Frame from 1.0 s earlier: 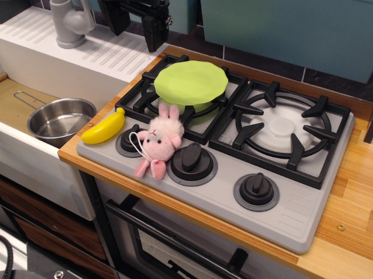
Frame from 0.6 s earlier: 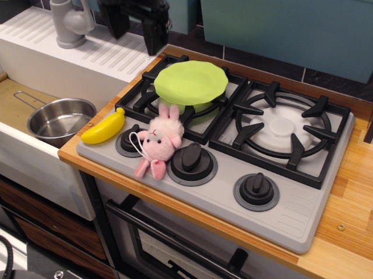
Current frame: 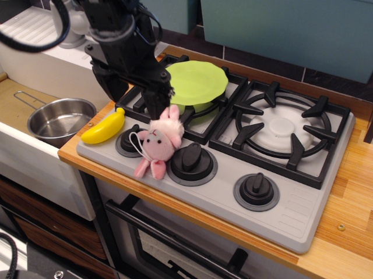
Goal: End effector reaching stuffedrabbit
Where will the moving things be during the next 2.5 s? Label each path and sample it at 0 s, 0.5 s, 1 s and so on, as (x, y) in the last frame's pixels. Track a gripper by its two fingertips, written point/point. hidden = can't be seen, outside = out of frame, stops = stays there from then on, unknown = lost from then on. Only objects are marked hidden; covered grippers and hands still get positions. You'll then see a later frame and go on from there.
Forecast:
black robot gripper: (116, 102)/(156, 119) (132, 127)/(170, 146) (139, 145)/(175, 162) (142, 143)/(175, 159) (145, 142)/(172, 155) (145, 142)/(172, 155)

